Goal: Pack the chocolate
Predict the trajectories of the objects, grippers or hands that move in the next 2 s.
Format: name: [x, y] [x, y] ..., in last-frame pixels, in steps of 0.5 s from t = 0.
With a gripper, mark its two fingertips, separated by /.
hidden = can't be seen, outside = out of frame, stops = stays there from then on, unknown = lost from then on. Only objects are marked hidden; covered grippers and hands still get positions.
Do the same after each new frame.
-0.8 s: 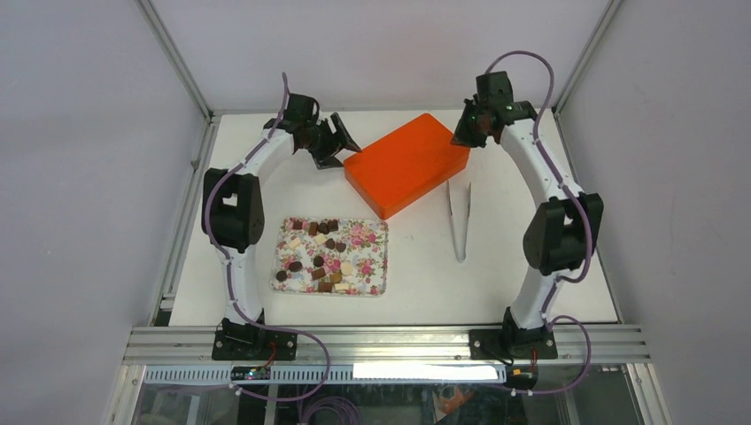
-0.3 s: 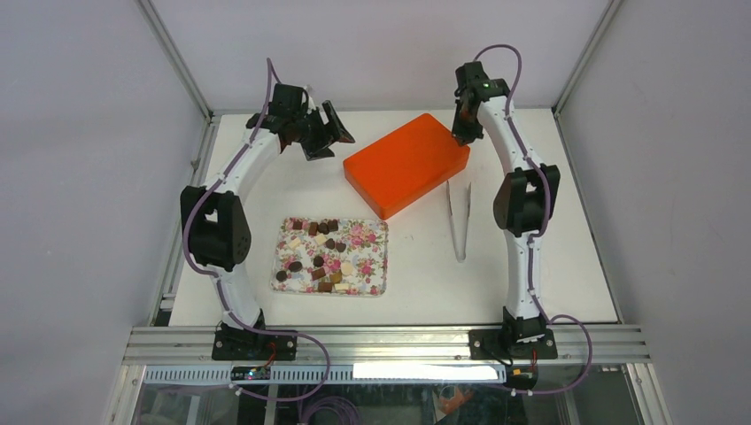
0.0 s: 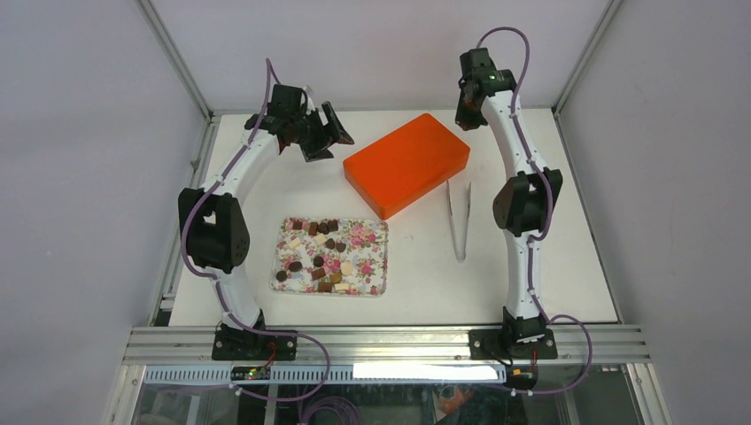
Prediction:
robot's left gripper: [333, 155]/[353, 142] [331, 171]/[351, 158] [330, 172]/[350, 159] [329, 174]/[349, 161] [288, 157]/[320, 144]
robot's right gripper: [467, 128]/[467, 128] [465, 147]/[465, 147] [472, 135]/[472, 135] [477, 124]/[477, 124] [493, 150]/[526, 161]

